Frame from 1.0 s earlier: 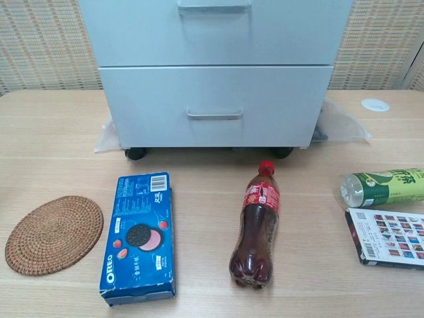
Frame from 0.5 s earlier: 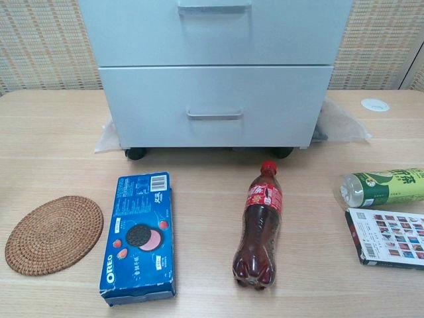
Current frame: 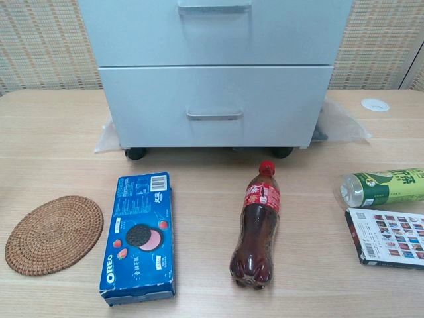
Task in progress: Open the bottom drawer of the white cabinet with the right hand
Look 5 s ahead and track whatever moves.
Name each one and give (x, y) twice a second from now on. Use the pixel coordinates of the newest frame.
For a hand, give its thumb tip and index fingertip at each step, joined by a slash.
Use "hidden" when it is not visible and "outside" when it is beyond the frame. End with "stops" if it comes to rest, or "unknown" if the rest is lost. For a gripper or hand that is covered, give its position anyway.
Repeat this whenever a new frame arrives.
white drawer with handle: (215, 106) (215, 106) (215, 106) (215, 106) (215, 106) (215, 106) (215, 112) (216, 123) (216, 132) (217, 137) (217, 138)
right robot hand: outside (380, 116)/(344, 98) (303, 125)/(266, 100) (276, 133)/(241, 112) (270, 134)/(238, 115) (266, 136)/(235, 116) (271, 147)/(237, 127) (277, 166)/(238, 144) (279, 182)/(237, 160) (287, 189)/(231, 163) (350, 71)/(359, 33)

